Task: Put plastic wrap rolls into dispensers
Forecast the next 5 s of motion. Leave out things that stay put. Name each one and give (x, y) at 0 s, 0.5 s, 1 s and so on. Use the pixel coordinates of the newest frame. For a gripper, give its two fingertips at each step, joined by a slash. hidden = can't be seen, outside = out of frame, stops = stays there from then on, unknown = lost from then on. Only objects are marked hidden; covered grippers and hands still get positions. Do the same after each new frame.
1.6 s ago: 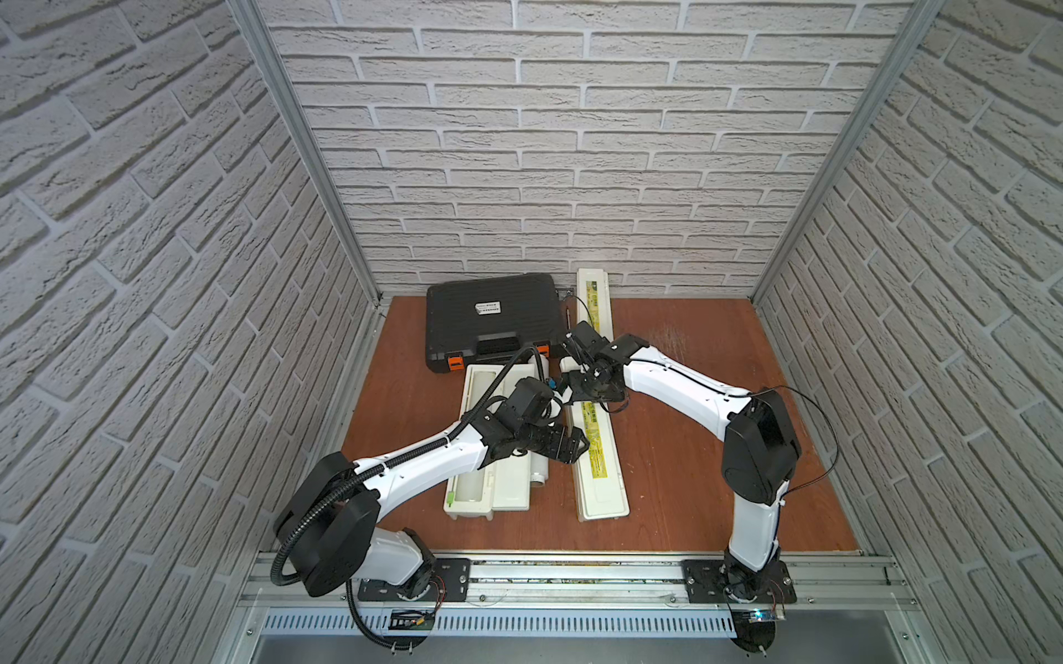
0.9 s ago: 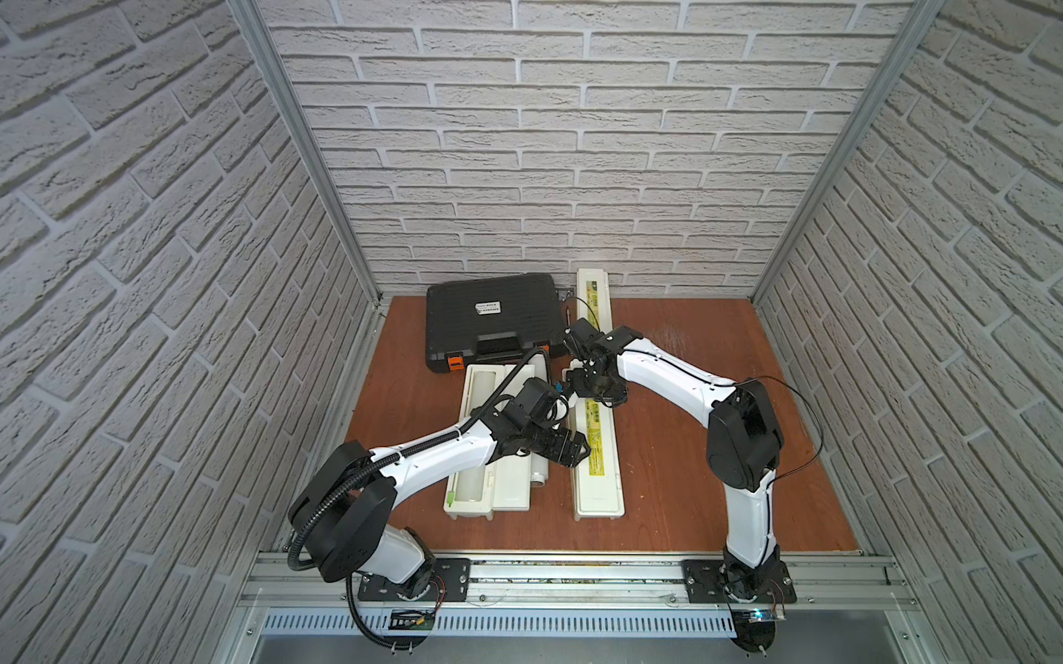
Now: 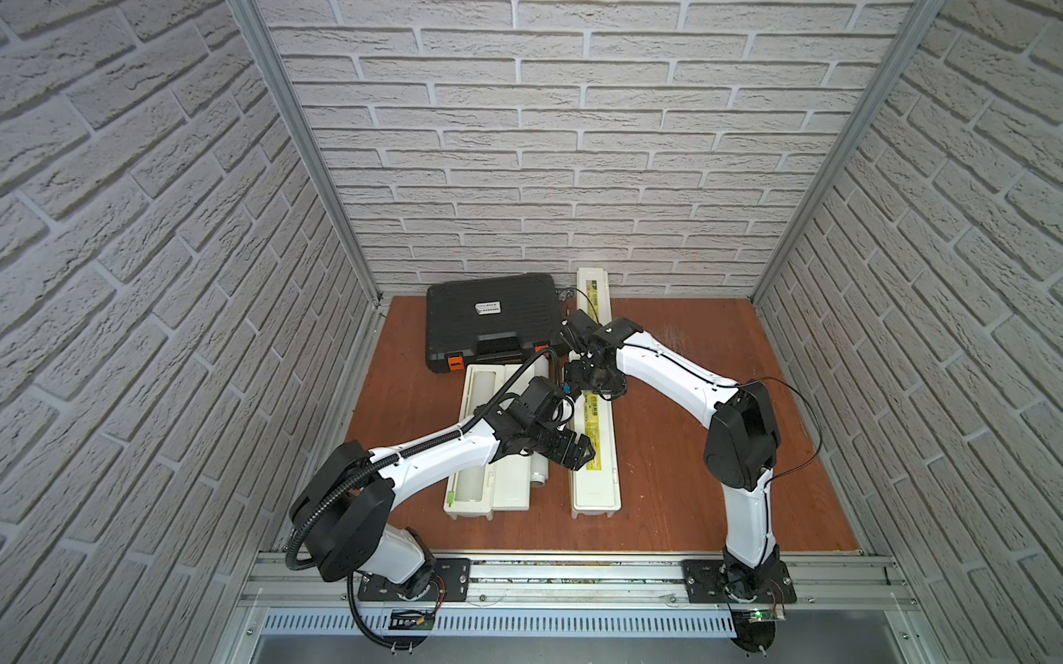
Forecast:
white dispenser with hinged lid: (593, 437) (592, 437) (591, 437) (591, 437) (591, 437) (591, 437) (593, 437) (598, 437) (604, 438) (613, 440) (615, 442)
robot's left gripper: (561, 440)/(593, 455) (563, 441)/(594, 458) (566, 444)/(595, 459) (566, 444)/(596, 459) (569, 449)/(594, 459) (569, 452)/(594, 460) (572, 455)/(597, 462) (577, 458)/(602, 463) (581, 463)/(607, 467) (592, 463)/(619, 467) (595, 462)/(622, 467)
robot's right gripper: (572, 389)/(607, 390) (561, 392)/(597, 390) (564, 393)/(599, 392) (568, 394)/(603, 393) (564, 387)/(603, 388) (566, 373)/(604, 376) (586, 356)/(623, 361) (607, 463)/(633, 465) (605, 497)/(622, 501) (619, 465)/(642, 471) (612, 400)/(633, 410)

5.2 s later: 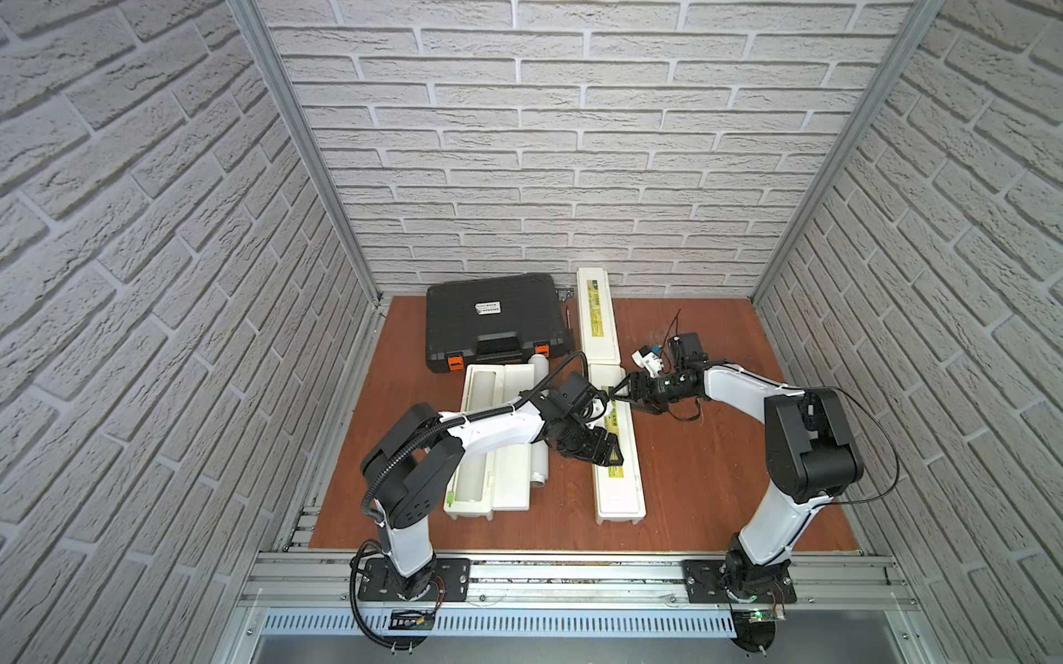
robot's left gripper: (591, 455)/(619, 461) (564, 394)/(591, 392) (577, 392)/(598, 388) (577, 398)/(592, 393) (564, 393)/(592, 387) (539, 356)/(568, 349) (531, 378)/(561, 371) (539, 391)/(566, 387) (553, 395)/(581, 393) (551, 391)/(583, 393) (556, 389)/(590, 396)
robot's right gripper: (609, 398)/(624, 407) (607, 399)/(617, 407) (603, 398)/(616, 408) (604, 392)/(613, 400) (611, 383)/(637, 388) (591, 412)/(628, 410) (586, 419)/(617, 416) stops

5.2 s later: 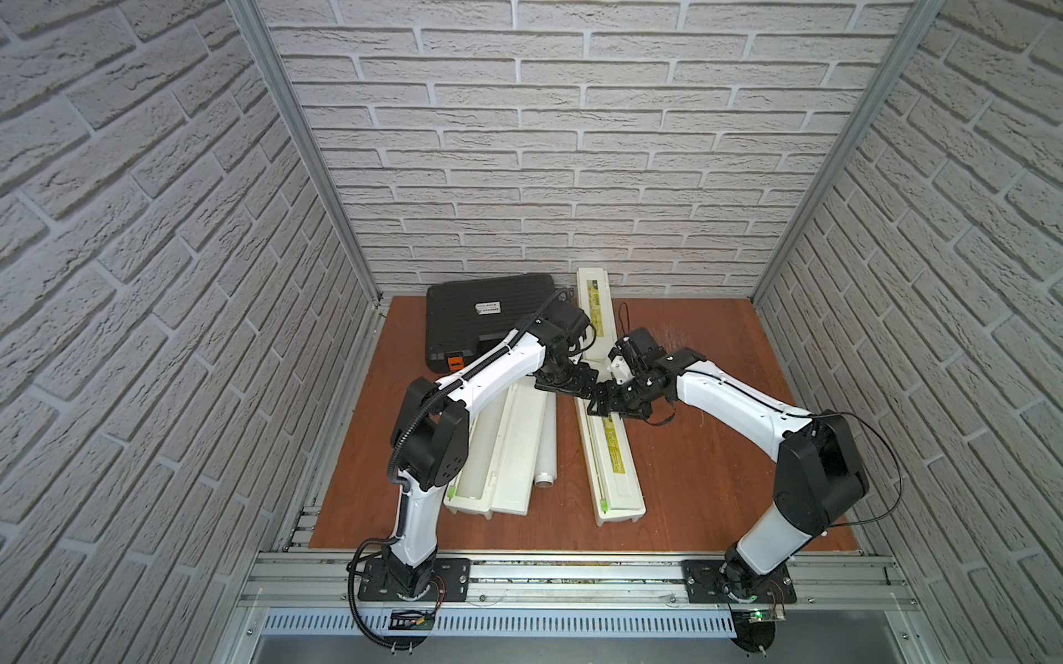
white dispenser with hinged lid: (610, 442) (611, 439) (612, 437) (615, 437) (620, 437) (626, 437) (632, 438) (640, 438) (659, 438) (683, 437) (693, 437)
robot's left gripper: (560, 390)/(593, 397) (575, 387)/(594, 388) (573, 383)/(589, 382) (579, 393)/(594, 392) (615, 381)/(632, 382) (573, 367)/(600, 368) (483, 391)/(518, 387) (455, 406)/(489, 397) stops
robot's right gripper: (589, 412)/(616, 414) (594, 406)/(619, 410) (599, 405)/(622, 410) (599, 404)/(623, 409) (626, 372)/(658, 379) (628, 393)/(665, 393) (583, 410)/(624, 402) (592, 414)/(631, 406) (621, 414)/(660, 404) (647, 411)/(688, 404) (619, 358)/(659, 356)

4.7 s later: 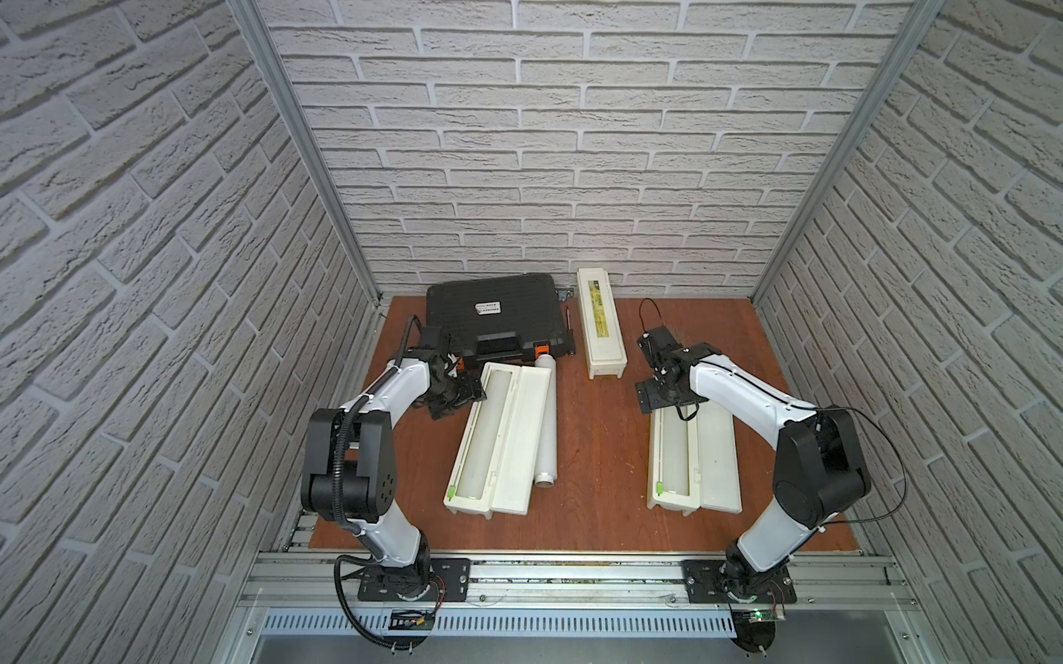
white dispenser base: (600, 324) (601, 326) (602, 328) (604, 353) (607, 403) (610, 422) (609, 423) (609, 423) (608, 423) (603, 420) (600, 410)
white dispenser lid with yellow label: (600, 315) (601, 317) (602, 319) (604, 345) (607, 395) (611, 416) (613, 417) (616, 418) (620, 418) (621, 414) (619, 404)
robot's left gripper: (453, 412)/(483, 399) (450, 414)/(477, 399) (441, 412)/(471, 397) (439, 395)/(473, 381) (464, 384)/(497, 372) (463, 393)/(497, 381) (458, 399)/(494, 387) (464, 403)/(500, 391) (505, 381)/(535, 367) (549, 366)/(574, 352) (566, 366)/(585, 353)
robot's right gripper: (649, 403)/(690, 396) (596, 339)/(633, 339) (588, 341)/(622, 342) (594, 366)/(628, 367) (591, 448)/(633, 443) (589, 406)/(632, 402) (583, 395)/(621, 390) (583, 396)/(615, 392) (588, 395)/(619, 395) (583, 392)/(606, 395) (585, 376)/(603, 384)

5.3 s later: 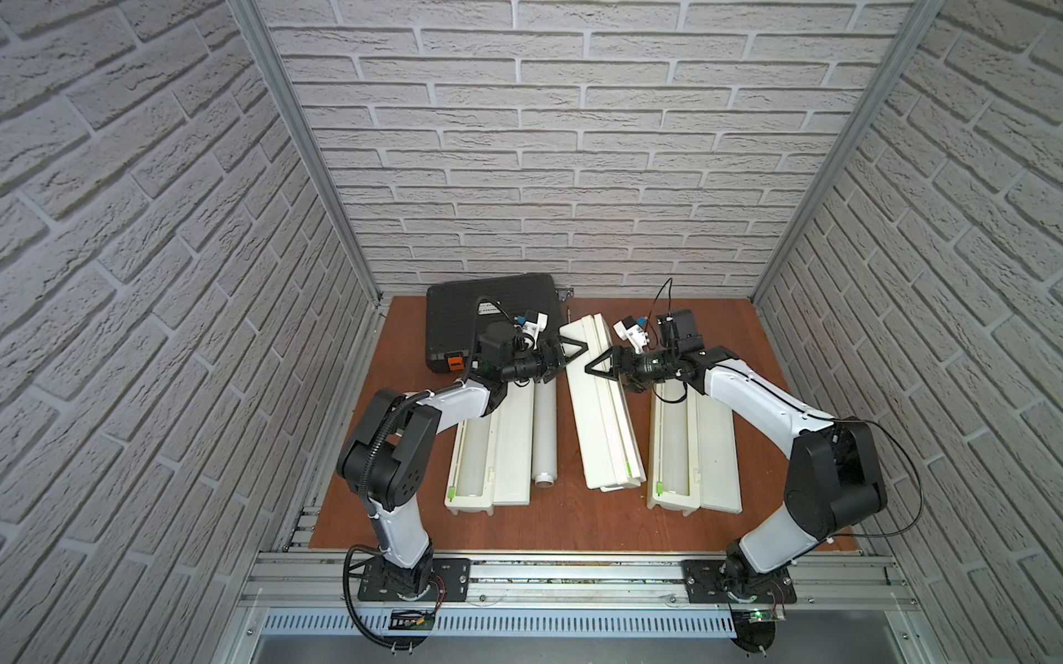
white dispenser with hinged lid: (693, 437) (693, 437) (693, 437) (693, 437) (693, 437) (693, 437) (693, 437) (695, 437) (705, 437) (715, 438) (719, 438)
white dispenser base: (598, 405) (597, 406) (596, 407) (598, 411) (598, 432) (599, 442) stops
white dispenser lid with yellow label: (618, 398) (619, 399) (621, 400) (621, 403) (620, 422) (622, 429) (628, 419) (634, 409) stops
robot's left gripper: (573, 363)/(588, 349) (582, 356)/(592, 345) (586, 366)/(605, 357) (581, 371)/(606, 361) (571, 401)/(597, 395) (566, 406)/(591, 404) (560, 407)/(583, 408) (554, 404)/(584, 407) (549, 391)/(583, 395) (545, 394)/(581, 398) (535, 397)/(573, 401)
robot's right gripper: (585, 370)/(601, 380) (588, 366)/(603, 379) (589, 374)/(603, 383) (589, 376)/(606, 384) (587, 398)/(609, 408) (593, 407)/(619, 416) (601, 409)/(628, 418) (609, 377)/(639, 383) (608, 375)/(637, 378) (623, 378)/(654, 376) (624, 393)/(654, 390)

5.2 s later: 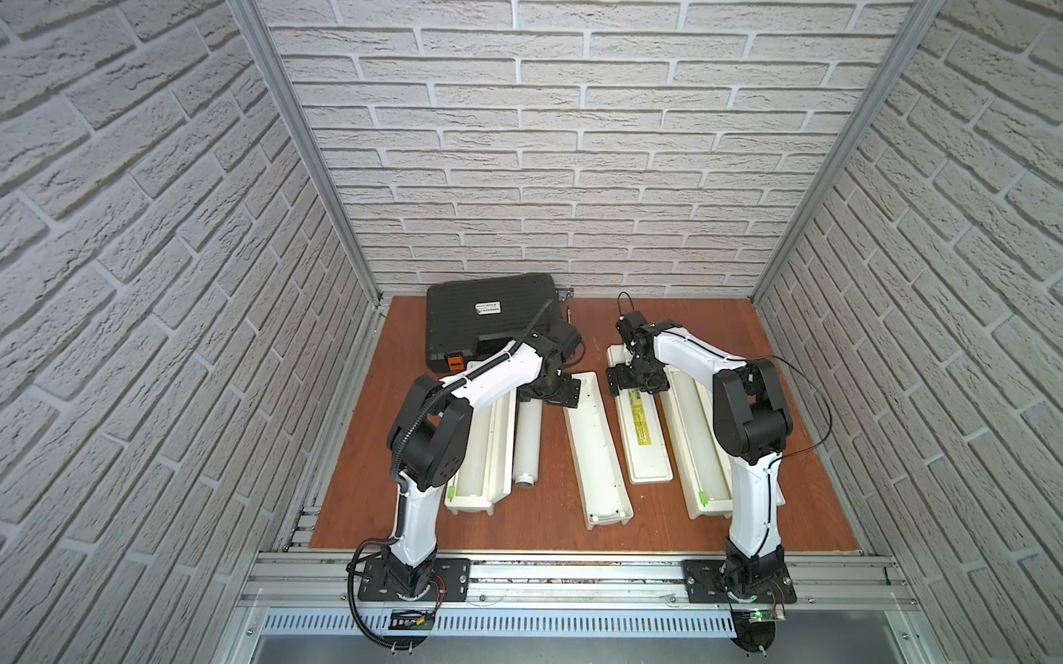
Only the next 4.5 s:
plastic wrap roll: (528, 420) (528, 420) (528, 420) (528, 420) (528, 420) (529, 420) (536, 421) (546, 424) (554, 422) (576, 416)
robot's left gripper: (532, 399)/(571, 403) (527, 401)/(562, 407) (525, 396)/(562, 398) (524, 398)/(557, 399) (522, 397)/(555, 397) (519, 404)/(551, 405) (529, 410)/(557, 412) (539, 410)/(560, 411) (545, 409)/(567, 407) (563, 397)/(586, 392)
robot's right gripper: (614, 393)/(650, 391) (610, 397)/(646, 397) (605, 399)/(635, 398) (588, 409)/(608, 404) (602, 411)/(615, 410) (600, 407)/(621, 405) (595, 381)/(625, 380) (608, 379)/(639, 380) (618, 381)/(649, 383) (619, 385)/(649, 388)

